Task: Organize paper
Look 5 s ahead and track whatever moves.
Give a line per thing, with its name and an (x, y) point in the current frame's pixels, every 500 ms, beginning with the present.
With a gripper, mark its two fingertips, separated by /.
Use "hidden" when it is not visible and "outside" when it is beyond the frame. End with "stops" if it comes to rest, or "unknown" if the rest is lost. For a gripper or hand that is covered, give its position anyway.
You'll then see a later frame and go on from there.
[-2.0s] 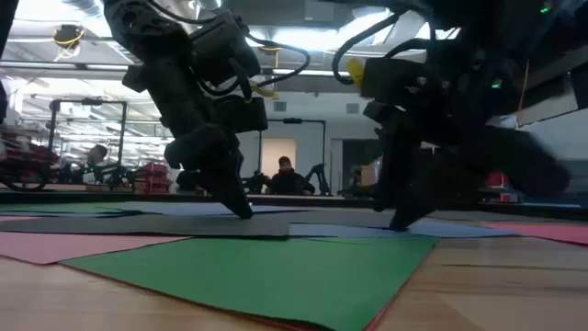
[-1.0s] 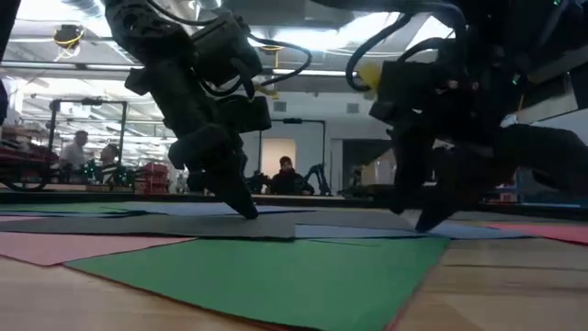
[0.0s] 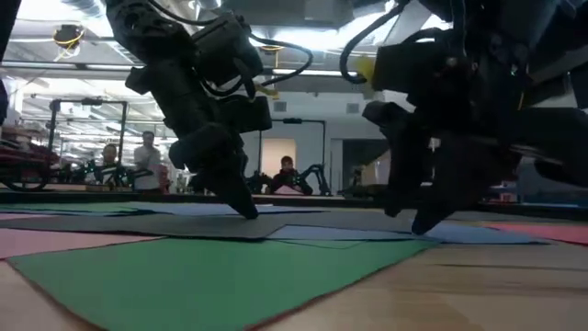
green paper sheet: (204, 268) (202, 268) (158, 270) (107, 278) (87, 280) stops
green paper sheet: (334, 237) (333, 237) (310, 239) (238, 250) (208, 255) stops
blue paper sheet: (406, 233) (405, 233) (393, 234) (365, 245) (354, 249) stops
dark gray paper sheet: (157, 225) (156, 225) (138, 225) (98, 229) (83, 231) stops
dark gray paper sheet: (342, 220) (341, 220) (335, 221) (329, 227) stops
pink paper sheet: (40, 240) (40, 240) (26, 238) hidden hidden hidden hidden hidden hidden hidden hidden
left gripper: (251, 218)/(256, 214) (251, 218)/(256, 214) (240, 219)/(245, 215) (217, 220)/(224, 216) (217, 212)/(224, 208) (225, 203)/(232, 198) (229, 198)/(237, 193) (248, 188)/(254, 185) (240, 198)/(246, 193) (243, 200)/(248, 195) (229, 177)/(235, 173)
right gripper: (417, 234)/(390, 216) (396, 228)/(377, 211) (394, 228)/(374, 210) (389, 225)/(371, 207) (387, 223)/(369, 205) (389, 224)/(370, 206) (390, 224)/(371, 206) (396, 226)/(377, 207) stops

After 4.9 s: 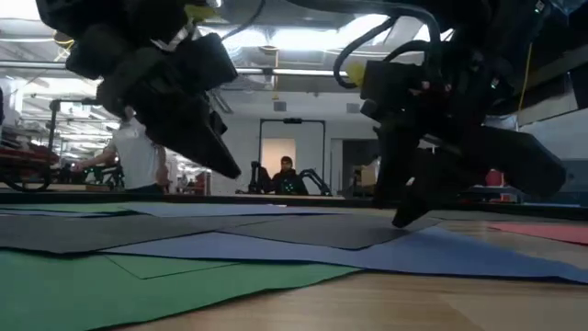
left gripper: (233, 177)/(240, 173) (211, 177)/(218, 172) (207, 174)/(214, 168) (205, 173)/(213, 166) (203, 160)/(211, 154) (194, 149)/(201, 143) (194, 141)/(201, 135) (196, 137)/(202, 131) (195, 137)/(201, 131) (195, 144)/(201, 138) (186, 166)/(192, 160)
right gripper: (397, 226)/(378, 207) (404, 229)/(384, 211) (409, 230)/(387, 213) (411, 231)/(389, 213) (411, 232)/(391, 213) (414, 232)/(392, 213) (415, 232)/(392, 213) (415, 232)/(392, 213) (415, 231)/(391, 213) (407, 209)/(382, 195) (392, 201)/(364, 188)

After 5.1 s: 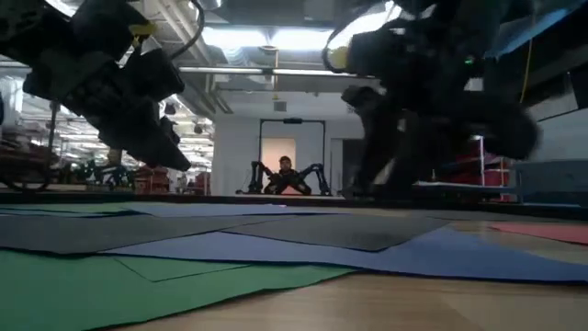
green paper sheet: (87, 280) (87, 280) (87, 280) (87, 280) (87, 280) (87, 280) (87, 280) (84, 279) (84, 275) (84, 272) (87, 267)
blue paper sheet: (364, 251) (364, 251) (364, 251) (364, 251) (364, 251) (364, 251) (365, 252) (359, 251) (355, 248) (354, 246) (347, 239)
left gripper: (184, 171)/(190, 165) (183, 165)/(189, 160) (178, 167)/(185, 161) (169, 179)/(176, 174) (164, 187)/(171, 181) (164, 187)/(171, 181) (151, 200)/(160, 194) (151, 200)/(160, 194) (148, 200)/(157, 194) (145, 201)/(153, 195) (141, 204)/(149, 199)
right gripper: (389, 200)/(360, 188) (398, 193)/(366, 180) (399, 190)/(367, 177) (359, 164)/(345, 150) (365, 172)/(345, 158) (379, 199)/(341, 181) (385, 256)/(352, 227) (370, 254)/(336, 222) (343, 236)/(322, 205) (363, 249)/(337, 214) (357, 250)/(337, 218)

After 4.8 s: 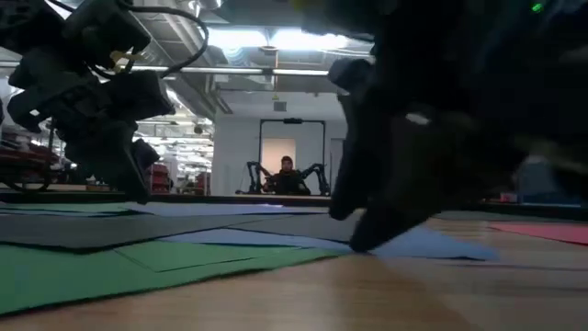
green paper sheet: (215, 250) (217, 249) (225, 247) (232, 246) stops
blue paper sheet: (347, 239) (347, 239) (345, 237) (342, 234) (343, 234) (343, 234) (336, 232) (333, 231) stops
right gripper: (357, 250)/(337, 219) (356, 249)/(337, 216) (350, 234)/(337, 208) (344, 220)/(337, 200) (365, 239)/(357, 224) (368, 244)/(357, 225) (351, 237)/(343, 215) (348, 231)/(341, 213) (357, 229)/(349, 213) (367, 234)/(354, 214) (361, 240)/(348, 217)

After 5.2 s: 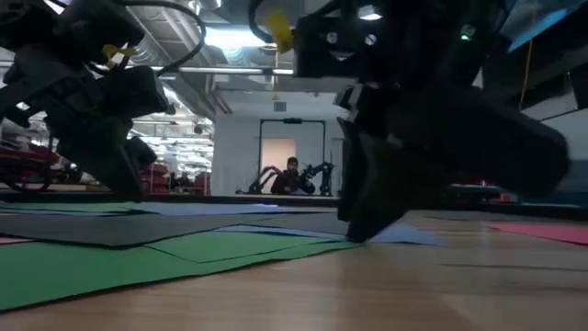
green paper sheet: (88, 264) (87, 260) (85, 257) (85, 257) (81, 254) stops
green paper sheet: (235, 244) (218, 241) (205, 238) (205, 238) (180, 238) (171, 239) stops
blue paper sheet: (329, 231) (317, 230) (307, 229) (303, 230) (285, 231) (278, 232) (277, 232) stops
dark gray paper sheet: (103, 228) (99, 226) (96, 225) (96, 225) (85, 225) stops
dark gray paper sheet: (324, 222) (319, 221) (315, 221) (313, 221) (306, 222) stops
left gripper: (137, 202)/(144, 197) (145, 183)/(153, 178) (151, 175)/(159, 170) (147, 211)/(157, 206) (153, 205)/(162, 200) (151, 187)/(160, 181) (138, 207)/(147, 201) stops
right gripper: (355, 242)/(344, 219) (333, 224)/(323, 204) (315, 214)/(306, 196) (311, 238)/(304, 217) (284, 239)/(279, 217) (258, 214)/(254, 195) (258, 214)/(254, 194) (252, 211)/(250, 196) (269, 221)/(264, 201) (276, 239)/(269, 215) (266, 235)/(260, 216)

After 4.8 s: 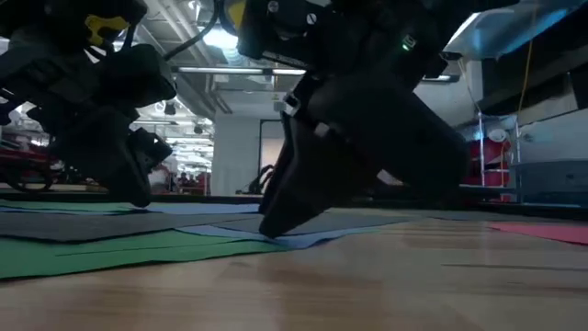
green paper sheet: (78, 254) (78, 254) (78, 254) (78, 254) (82, 261) (82, 264) (79, 263) (76, 259) (81, 261) (84, 263) (84, 266)
green paper sheet: (167, 239) (167, 239) (167, 239) (167, 239) (173, 243) (170, 245) (154, 243) (136, 241) (145, 242) (156, 242) (166, 242)
blue paper sheet: (273, 232) (273, 232) (272, 232) (272, 232) (287, 235) (288, 236) (267, 234) (242, 232) (248, 232) (258, 231) (265, 229)
dark gray paper sheet: (302, 222) (302, 222) (302, 222) (302, 222) (313, 225) (316, 225) (305, 225) (291, 223) (295, 222) (297, 221) (293, 218)
left gripper: (141, 207)/(151, 201) (141, 207)/(151, 201) (141, 207)/(151, 201) (141, 207)/(151, 201) (139, 207)/(148, 201) (140, 207)/(149, 201) (140, 207)/(149, 201) (139, 207)/(148, 201) (144, 220)/(154, 214) (148, 227)/(158, 220) (149, 227)/(159, 220)
right gripper: (268, 236)/(262, 213) (263, 233)/(258, 219) (268, 236)/(264, 224) (274, 239)/(269, 230) (301, 232)/(295, 221) (343, 240)/(330, 227) (333, 248)/(320, 237) (267, 225)/(258, 217) (243, 219)/(236, 211) (241, 215)/(235, 208) (245, 210)/(240, 203)

